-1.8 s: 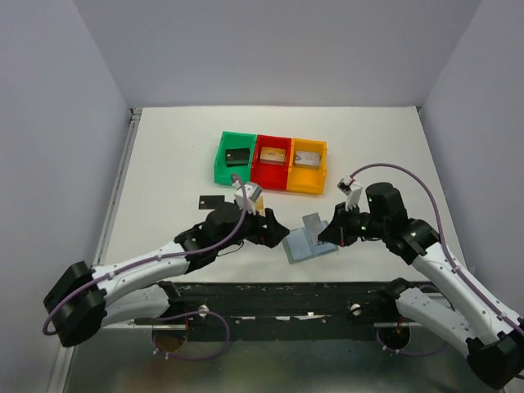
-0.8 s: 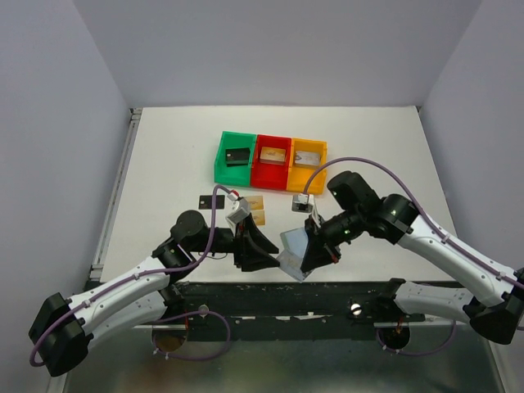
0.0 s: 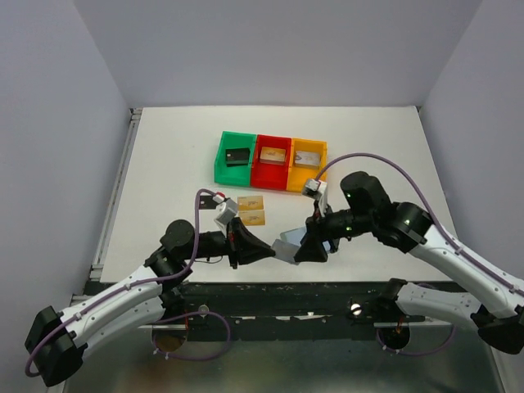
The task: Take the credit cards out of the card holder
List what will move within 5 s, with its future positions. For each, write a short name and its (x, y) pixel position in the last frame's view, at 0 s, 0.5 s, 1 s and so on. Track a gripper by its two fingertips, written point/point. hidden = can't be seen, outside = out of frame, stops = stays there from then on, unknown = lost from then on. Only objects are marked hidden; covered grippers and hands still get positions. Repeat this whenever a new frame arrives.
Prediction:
silver credit card: (287, 251) (270, 229) (270, 229) (274, 227) (282, 225) (295, 226) (292, 220) (286, 210) stops
robot's left gripper: (275, 251)/(275, 251) (259, 233)/(259, 233) (258, 233)/(258, 233) (260, 233)/(260, 233) (247, 220)/(255, 231) (239, 230)/(252, 232) (240, 235)/(254, 236) (242, 234)/(256, 236) stops
robot's right gripper: (295, 257)/(301, 244) (292, 242)/(301, 233) (286, 234)/(290, 227) (284, 230)/(284, 229) (304, 218)/(304, 218) (306, 228)/(306, 228) (299, 220)/(299, 220) (294, 210)/(294, 210) (295, 207)/(295, 207) (296, 206)/(299, 207) (304, 199)/(309, 200)

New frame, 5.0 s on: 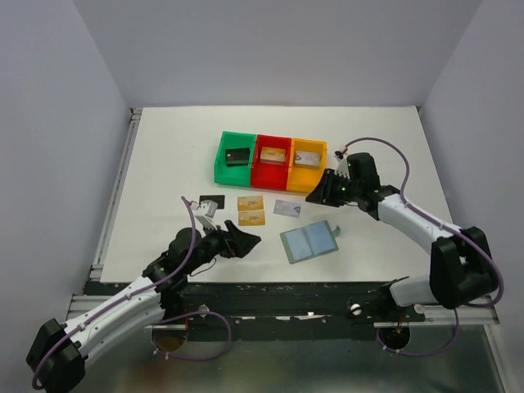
green card holder with blue sleeves: (309, 242) (309, 242) (309, 242) (304, 243) (299, 244) stops
robot's left gripper: (243, 235)/(259, 237) (261, 237)/(279, 241) (263, 236)/(280, 240) (262, 237)/(279, 241) (264, 239)/(281, 243) (275, 238)/(290, 242) (274, 243)/(289, 246) (275, 244)/(290, 247) (280, 244)/(295, 248) (285, 246)/(300, 252) (302, 245)/(315, 253)
robot's right gripper: (307, 199)/(313, 200) (330, 227)/(342, 229) (337, 229)/(350, 231) (337, 232)/(340, 232) (330, 243)/(330, 243) (328, 247)/(328, 247) (327, 241)/(327, 241) stops

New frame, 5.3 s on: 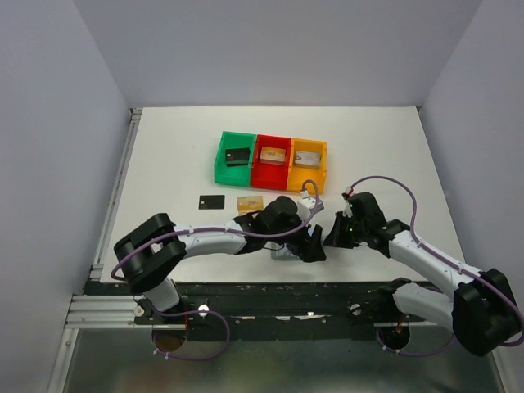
robot's left gripper: (313, 246)/(325, 257) (277, 236)/(291, 242) (277, 236)/(279, 237) (278, 241)/(278, 241) stops
robot's right gripper: (325, 243)/(325, 243) (325, 238)/(338, 239) (304, 233)/(308, 233) (293, 240)/(297, 241) (292, 243)/(296, 244) (291, 243)/(295, 245) (290, 245)/(292, 246) (288, 245)/(290, 246) (288, 247)/(289, 247) (288, 244)/(289, 245) (285, 242)/(288, 244)

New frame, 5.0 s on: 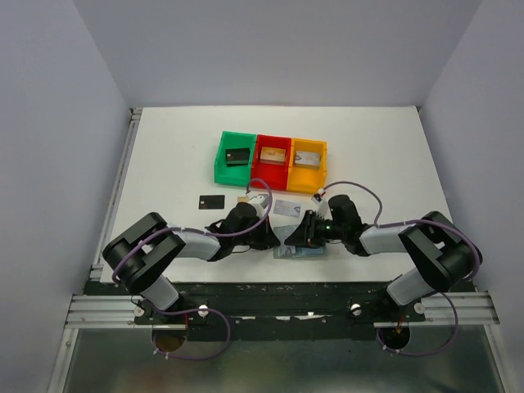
green card holder with blue sleeves: (300, 242) (300, 242) (300, 243) (300, 243) (300, 244) (300, 244) (300, 245) (306, 248) (314, 249) stops
silver credit card: (287, 242) (289, 242) (292, 242) (294, 243) (296, 243) (298, 243) (304, 243) (317, 242) (325, 242) (312, 240) (304, 257)
robot's left gripper: (280, 242)/(280, 242) (281, 243)/(281, 243) (282, 243)/(282, 243) (282, 243)/(282, 243) (281, 243)/(281, 243) (281, 242)/(281, 242) (281, 242)/(281, 242) (287, 249)/(287, 249) (297, 253)/(297, 253) (275, 221)/(288, 229) (278, 237)/(281, 250)
robot's right gripper: (285, 242)/(288, 244) (286, 244)/(289, 245) (290, 244)/(292, 245) (292, 245)/(295, 246) (295, 245)/(297, 246) (298, 244)/(298, 244) (303, 246)/(303, 246) (318, 247)/(318, 247) (325, 247)/(325, 247) (318, 241)/(318, 241) (308, 260)/(308, 260)

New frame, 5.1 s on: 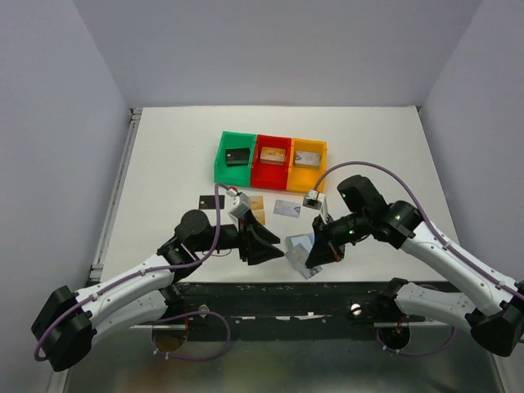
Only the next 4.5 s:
silver credit card: (303, 261) (301, 265) (301, 267) (300, 264) (280, 230) (276, 224) (284, 225) (289, 227) stops
robot's left gripper: (282, 240)/(284, 252) (287, 252)/(288, 260) (290, 258)/(290, 264) (291, 261)/(291, 261) (272, 223)/(272, 223) (271, 222)/(271, 222) (279, 224)/(279, 224) (276, 229)/(282, 227) (234, 216)/(254, 210) (199, 230)/(223, 222)
robot's right gripper: (307, 265)/(307, 265) (304, 268)/(304, 268) (303, 270)/(303, 270) (303, 268)/(305, 263) (323, 235)/(334, 228) (320, 240)/(331, 235) (317, 239)/(328, 235) (317, 241)/(328, 236) (323, 237)/(337, 232) (330, 232)/(346, 230)

